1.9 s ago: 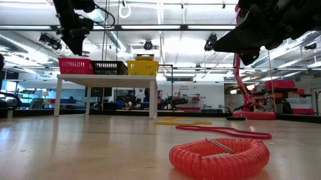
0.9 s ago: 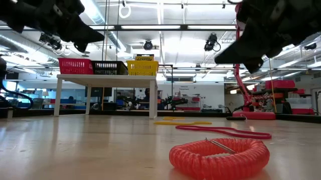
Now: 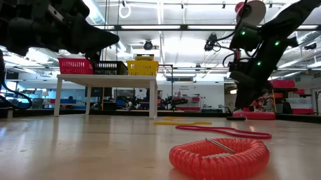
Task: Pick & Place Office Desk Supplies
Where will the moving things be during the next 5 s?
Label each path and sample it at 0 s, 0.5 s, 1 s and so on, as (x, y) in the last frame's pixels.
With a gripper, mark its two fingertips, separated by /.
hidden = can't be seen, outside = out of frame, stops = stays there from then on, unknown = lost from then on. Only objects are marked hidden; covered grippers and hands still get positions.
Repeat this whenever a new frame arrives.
black coil keychain: (236, 118) (236, 118) (236, 118) (207, 83) (198, 58) (189, 41) (160, 30) (120, 35) (111, 57) hidden hidden
robot's left gripper: (118, 37)/(118, 37) (130, 42)/(129, 42) (130, 42)/(129, 41) (144, 52)/(142, 49) (181, 44)/(183, 45) (191, 38)/(191, 38) (162, 28)/(162, 29) (113, 29)/(113, 30) (106, 55)/(107, 56) (115, 38)/(116, 35) outside
robot's right gripper: (237, 107)/(241, 108) (235, 117)/(239, 116) (233, 120)/(235, 120) (208, 100)/(208, 100) (198, 47)/(197, 48) (203, 32)/(202, 34) (202, 31)/(197, 44) (201, 47)/(199, 51) (201, 51)/(200, 52) (209, 64)/(209, 65) outside

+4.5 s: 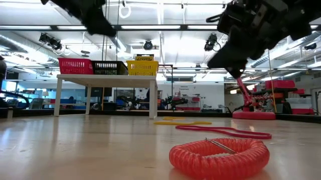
Crayola crayon box: hidden hidden hidden hidden hidden hidden (229, 56) (184, 47) (165, 42) (156, 40) (144, 43)
robot's left gripper: (115, 38)/(116, 35) outside (122, 5)/(119, 1) (122, 6)/(119, 1) (122, 6)/(119, 2) (122, 6)/(119, 2) (128, 33)/(127, 30) (127, 49)/(127, 44) (146, 54)/(152, 40) (150, 44)/(153, 40) (134, 47)/(134, 43)
robot's right gripper: (209, 64)/(209, 65) outside outside outside outside outside (260, 43)/(260, 43) (190, 31)/(190, 31) (171, 25)/(171, 25) (168, 25)/(168, 24) (158, 10)/(162, 11)

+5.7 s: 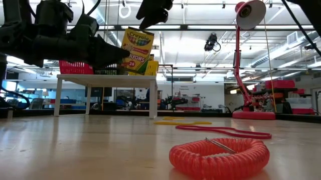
Crayola crayon box: (135, 51) (136, 48) (136, 45) (139, 43) (143, 49) (146, 55) (146, 62) stops
robot's left gripper: (129, 55)/(129, 52) (130, 54)/(130, 51) (131, 50)/(130, 46) (124, 50)/(124, 42) (120, 56)/(120, 48) (120, 56)/(119, 49) (120, 58)/(119, 50) stops
robot's right gripper: (139, 17)/(141, 28) (139, 33)/(140, 41) (139, 34)/(140, 39) (145, 18)/(145, 20) (149, 42)/(149, 42) (147, 55)/(147, 55) (146, 57)/(146, 55) (143, 53)/(144, 49) (162, 45)/(162, 45) (162, 69)/(162, 69) (158, 66)/(158, 66)

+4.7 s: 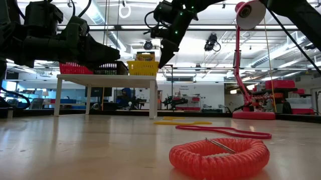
yellow lanyard: (183, 123) (183, 123) (183, 123) (183, 123) (183, 123) (182, 122) (182, 120) (179, 114) (173, 107) (154, 91) (117, 55)
robot's left gripper: (120, 56)/(119, 52) (120, 58)/(119, 55) (122, 59)/(121, 56) (139, 78)/(139, 77) (143, 72)/(143, 71) (142, 82)/(143, 81) (145, 80)/(145, 79) (152, 77)/(153, 73) (160, 86)/(165, 80) (148, 64)/(148, 64) (114, 24)/(114, 23)
robot's right gripper: (159, 67)/(159, 67) (163, 59)/(163, 59) (173, 50)/(173, 50) (191, 68)/(191, 69) (210, 101)/(210, 102) (204, 124)/(204, 123) (201, 123)/(201, 123) (175, 90)/(175, 90) (164, 73)/(164, 73) (163, 60)/(165, 61) (172, 49)/(173, 50)

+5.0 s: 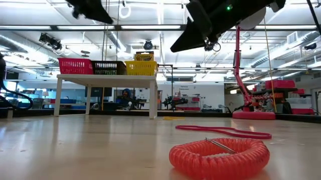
yellow lanyard: (117, 55) (110, 60) (103, 64) (106, 66) (108, 67) (108, 68) (108, 68) hidden hidden hidden hidden
robot's left gripper: (114, 24)/(114, 23) (92, 33)/(92, 33) (85, 49)/(87, 50) (85, 39)/(88, 39) (102, 56)/(104, 56) (102, 64)/(107, 67) (101, 63)/(101, 63) (82, 58)/(83, 58) (84, 48)/(87, 49) (97, 35)/(97, 32) (99, 31)/(98, 30)
robot's right gripper: (172, 49)/(173, 50) (172, 50)/(172, 50) (172, 48)/(172, 49) (172, 48)/(172, 49) (171, 48)/(171, 48) (171, 48)/(171, 48) (171, 48)/(172, 48) (172, 48)/(172, 48) (170, 47)/(170, 47) (181, 45)/(182, 45) (208, 48)/(207, 49)

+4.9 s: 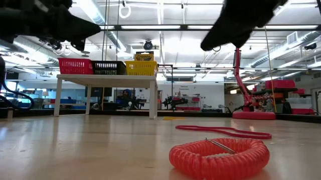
red coil keychain: (219, 158) (209, 141) (199, 124) (189, 107) (158, 69) (146, 55) (136, 37) (117, 38) hidden hidden hidden
robot's left gripper: (101, 28)/(100, 27) (99, 35)/(98, 33) (102, 43)/(100, 42) (104, 54)/(102, 50) (126, 69)/(128, 57) (142, 57)/(144, 49) (135, 34)/(135, 33) (109, 26)/(110, 25) (112, 56)/(112, 56) (113, 53)/(117, 51) (121, 32)/(120, 29)
robot's right gripper: (203, 45)/(203, 46) (230, 65)/(225, 71) (239, 149)/(228, 148) (200, 101)/(200, 101) (166, 64)/(167, 64) (157, 52)/(158, 52) (169, 21)/(177, 22) (183, 34)/(183, 34) (170, 67)/(170, 67) (171, 69)/(171, 69) (175, 73)/(175, 73)

